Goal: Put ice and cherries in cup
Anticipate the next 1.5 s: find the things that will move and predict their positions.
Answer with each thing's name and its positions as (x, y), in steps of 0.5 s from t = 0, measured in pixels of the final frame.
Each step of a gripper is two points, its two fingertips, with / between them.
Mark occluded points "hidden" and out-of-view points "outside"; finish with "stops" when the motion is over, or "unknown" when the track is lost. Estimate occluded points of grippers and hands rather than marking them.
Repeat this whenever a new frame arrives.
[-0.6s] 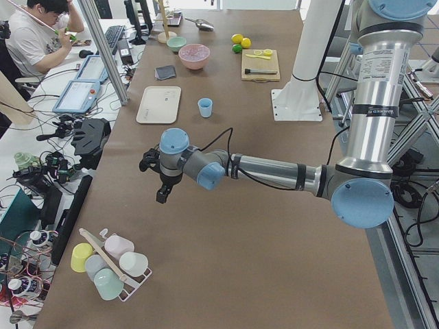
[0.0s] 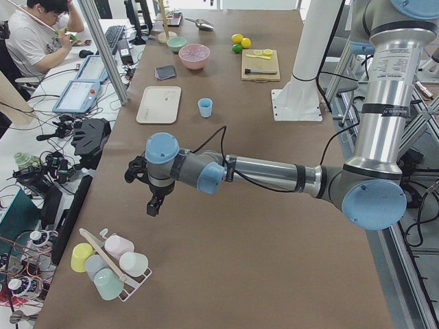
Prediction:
robot's left gripper: (156, 213)/(168, 192) (156, 204)/(166, 182) (159, 211)/(168, 189) (159, 218)/(168, 195)

